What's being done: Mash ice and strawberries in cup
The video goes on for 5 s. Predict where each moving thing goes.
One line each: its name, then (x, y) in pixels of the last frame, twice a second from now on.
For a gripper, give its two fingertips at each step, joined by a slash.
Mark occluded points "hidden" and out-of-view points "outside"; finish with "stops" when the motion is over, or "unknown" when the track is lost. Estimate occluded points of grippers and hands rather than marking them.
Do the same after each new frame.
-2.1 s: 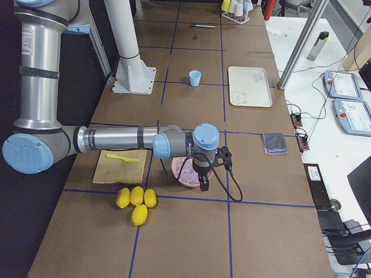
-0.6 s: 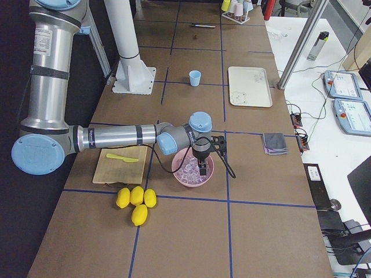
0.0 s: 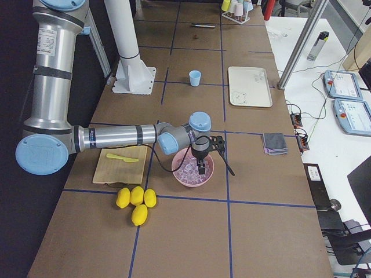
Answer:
clear ice cube: (201, 173) (201, 172) (202, 170) (202, 167) (216, 145) (224, 116) (217, 95) (209, 75) (200, 68) (196, 71) hidden
robot's right gripper: (199, 158)/(201, 173) (198, 159)/(200, 172) (198, 162)/(199, 172) (200, 163)/(201, 168) (214, 143)/(215, 148) (223, 110)/(225, 115) (216, 89)/(217, 93) (208, 73)/(209, 77) (200, 66)/(201, 68) (195, 69)/(195, 71) (195, 69)/(196, 73)

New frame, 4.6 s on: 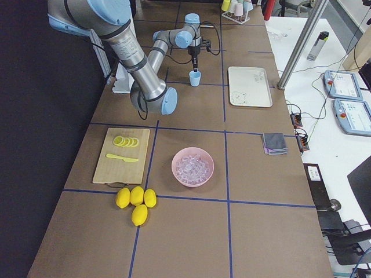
clear ice cube: (197, 163) (197, 163) (197, 163) (197, 163) (197, 163) (197, 163) (197, 163) (197, 163) (197, 162) (198, 159) (201, 134)
robot's right gripper: (195, 69)/(195, 72) (195, 68)/(196, 74) (200, 64)/(200, 73) (206, 75)/(208, 85) (206, 107)/(213, 119) (200, 129)/(209, 143) (201, 144)/(210, 157) (194, 153)/(200, 164) (191, 156)/(196, 164) (191, 158)/(193, 162) (199, 145)/(201, 149)

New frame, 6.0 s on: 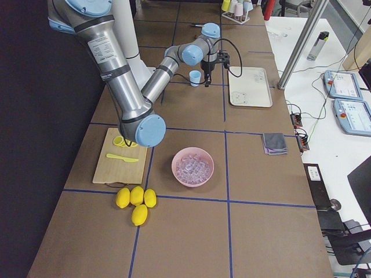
clear ice cube: (208, 86) (198, 76) hidden hidden hidden hidden hidden hidden hidden hidden hidden
robot's right gripper: (206, 83)/(206, 86) (197, 70)/(197, 72) (192, 71)/(192, 74) (192, 71)/(192, 76) (193, 68)/(193, 76) (201, 74)/(201, 84) (202, 98)/(206, 109) (196, 129)/(202, 143) (192, 148)/(199, 162) (187, 156)/(195, 169) (185, 160)/(192, 172)

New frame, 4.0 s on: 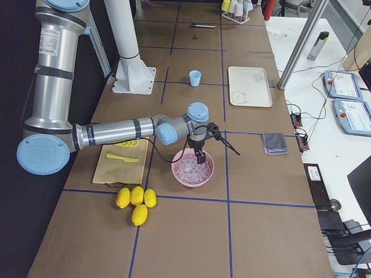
clear ice cube: (194, 173) (194, 173) (194, 173) (193, 171) (193, 168) (201, 155) (210, 140) (211, 108) hidden hidden hidden
robot's right gripper: (192, 148)/(199, 163) (186, 156)/(194, 169) (185, 161)/(192, 172) (185, 163)/(191, 173) (187, 165)/(189, 169) (194, 160)/(196, 164) (209, 137)/(209, 141) (213, 106)/(213, 110) (208, 76)/(208, 78) (200, 65)/(200, 67) (195, 69)/(194, 71)

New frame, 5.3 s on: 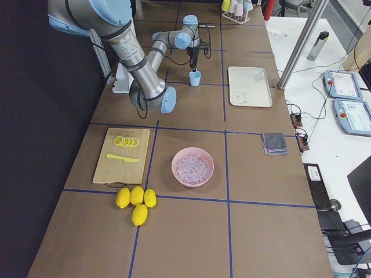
robot's left gripper: outside/(200, 4) outside/(201, 4) outside/(202, 4) outside/(205, 4) outside/(211, 3) (216, 2)/(212, 6) (209, 14)/(207, 18) (203, 26)/(202, 31) (201, 31)/(199, 36) (198, 34)/(197, 40) (197, 35)/(195, 41)
robot's right gripper: (195, 69)/(194, 72) (196, 65)/(194, 73) (212, 69)/(211, 78) (224, 90)/(227, 102) (220, 130)/(228, 145) (203, 159)/(208, 178) (198, 166)/(201, 186) stops

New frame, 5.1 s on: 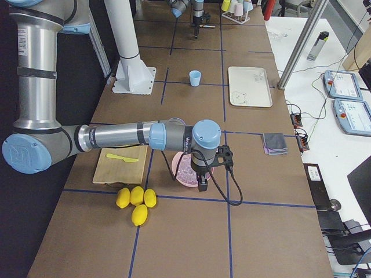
red strawberry: (195, 37) (196, 36) (196, 36) (196, 37) (197, 39) (197, 46) (196, 62) (196, 66) (196, 70) hidden hidden
robot's left gripper: (197, 36)/(195, 41) (195, 36)/(194, 41) (195, 38)/(194, 40) (197, 36)/(196, 38) (200, 34)/(199, 36) (195, 47)/(195, 49) (194, 63)/(195, 66) (193, 69)/(194, 72) (193, 67)/(195, 73) (194, 59)/(195, 66) (204, 36)/(203, 43)
robot's right gripper: (197, 167)/(201, 187) (197, 167)/(200, 187) (197, 167)/(201, 187) (197, 166)/(201, 187) (197, 166)/(201, 187) (198, 166)/(201, 186) (198, 166)/(202, 186) (198, 166)/(202, 186) (198, 166)/(201, 187) (196, 170)/(199, 191) (188, 177)/(190, 199)

